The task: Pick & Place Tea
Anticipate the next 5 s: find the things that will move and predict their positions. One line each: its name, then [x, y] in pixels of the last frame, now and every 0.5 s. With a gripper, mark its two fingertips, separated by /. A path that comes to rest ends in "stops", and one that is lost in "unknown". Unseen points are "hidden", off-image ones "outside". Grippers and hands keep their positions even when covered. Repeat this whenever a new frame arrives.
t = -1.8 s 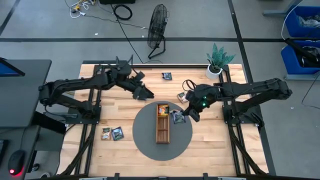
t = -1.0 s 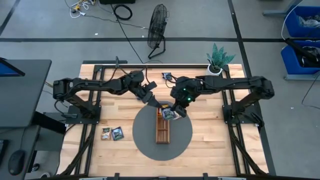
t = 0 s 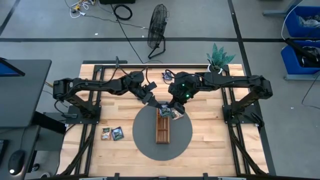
blue tea packet: [165, 111] [167, 98] [164, 82] [160, 66] [160, 66] [159, 66] [163, 73] [165, 87] [166, 107] [166, 118] [165, 118]
robot's left gripper: [162, 108]/[162, 108] [163, 97]/[163, 97] [160, 74]/[160, 74] [155, 67]/[155, 67] [155, 67]/[155, 67] [155, 67]/[155, 67] [155, 67]/[155, 70] [149, 69]/[149, 71] [134, 71]/[134, 72] [130, 70]/[130, 71] [130, 70]/[130, 71]
robot's right gripper: [168, 107]/[168, 107] [173, 96]/[174, 93] [172, 82]/[174, 78] [168, 71]/[170, 67] [162, 70]/[165, 66] [162, 69]/[162, 68] [166, 71]/[166, 71] [173, 89]/[173, 89] [171, 110]/[171, 110] [168, 121]/[168, 121] [171, 120]/[171, 120]

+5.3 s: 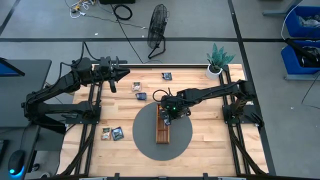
robot's left gripper: [130, 70]/[130, 71] [130, 71]/[130, 72] [130, 71]/[130, 72] [130, 71]/[130, 72] [134, 73]/[134, 74] [140, 81]/[142, 86] [142, 93]/[144, 97] [140, 98]/[141, 103] [142, 96]/[142, 101] [140, 98]/[141, 102] [141, 102]/[141, 102]
robot's right gripper: [170, 120]/[170, 120] [169, 123]/[169, 123] [168, 123]/[169, 123] [167, 124]/[170, 123] [171, 117]/[175, 115] [177, 107]/[180, 103] [179, 95]/[182, 91] [179, 93]/[182, 89] stops

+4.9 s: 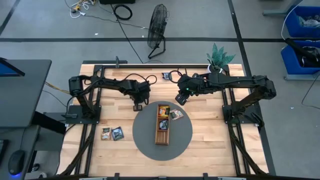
dark blue tea packet: hidden hidden [142, 94] [146, 94] [148, 98] [148, 100] [148, 101] [151, 100] [158, 103] [165, 105] [169, 110]
robot's left gripper: [141, 101]/[141, 101] [142, 100]/[142, 100] [143, 93]/[143, 93] [146, 94]/[146, 94] [148, 96]/[148, 96] [147, 98]/[147, 98] [147, 98]/[147, 98] [147, 94]/[147, 95] [144, 82]/[144, 83] [140, 78]/[140, 79] [139, 77]/[139, 78]
robot's right gripper: [179, 92]/[182, 88] [176, 91]/[179, 87] [164, 91]/[165, 85] [159, 91]/[160, 86] [156, 94]/[157, 89] [152, 100]/[152, 95] [152, 101]/[152, 99] [155, 99]/[155, 99] [159, 96]/[159, 96] [164, 101]/[164, 101] [173, 109]/[173, 109]

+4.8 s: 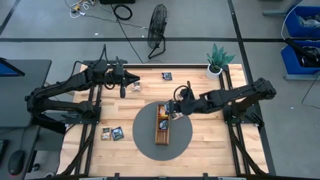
dark blue tea packet: [169, 107] [169, 115] [164, 122] [163, 122] [162, 124] stops
robot's left gripper: [140, 78]/[140, 79] [138, 75]/[138, 76] [138, 75]/[138, 76] [137, 77]/[138, 78] [137, 77]/[137, 78] [137, 77]/[137, 78] [137, 77]/[137, 78] [134, 92]/[134, 93] [124, 108]/[123, 111] [118, 120]/[117, 125] [112, 124]/[113, 129]
robot's right gripper: [171, 106]/[171, 106] [173, 112]/[173, 112] [165, 124]/[165, 124] [168, 122]/[168, 122] [165, 125]/[165, 125] [164, 125]/[166, 125] [166, 119]/[169, 120] [167, 116]/[170, 115] [170, 113]/[173, 112] [171, 114]/[173, 112] [173, 111]/[175, 109]

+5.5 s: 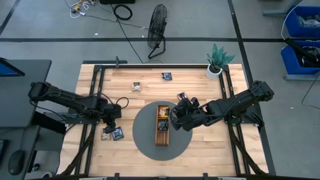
blue tea packet: [118, 134] [118, 134] [119, 133] [123, 131] [135, 127] [148, 107] [153, 96] [155, 93] [157, 94] [162, 101] [171, 114]
robot's left gripper: [114, 125]/[115, 130] [113, 127]/[114, 132] [115, 129]/[115, 130] [121, 128]/[121, 129] [132, 124]/[132, 125] [147, 105]/[147, 105] [149, 94]/[150, 94] [152, 91]/[152, 91] [152, 91]/[152, 92] [151, 91]/[151, 93] [148, 94]/[148, 97]
robot's right gripper: [173, 111]/[175, 109] [173, 110]/[175, 108] [173, 109]/[175, 107] [173, 107]/[175, 105] [170, 104]/[172, 102] [165, 104]/[167, 102] [155, 101]/[160, 98] [156, 96]/[160, 94] [158, 93]/[158, 93] [163, 100]/[163, 100] [173, 116]/[173, 116]

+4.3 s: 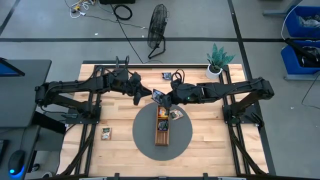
blue tea packet: [158, 96] [168, 110] [171, 121] [166, 126] [163, 126] stops
robot's left gripper: [151, 91]/[152, 93] [148, 94]/[149, 96] [148, 94]/[148, 97] [148, 95]/[148, 97] [145, 93]/[145, 96] [143, 92]/[143, 95] stops
robot's right gripper: [160, 97]/[160, 97] [169, 111]/[169, 111] [175, 122]/[175, 122] [171, 126]/[171, 126] [167, 126]/[167, 126] [167, 125]/[167, 125] [166, 124]/[166, 124] [166, 124]/[169, 124] [160, 116]/[165, 117] [154, 122]/[159, 123] [156, 124]/[161, 125]

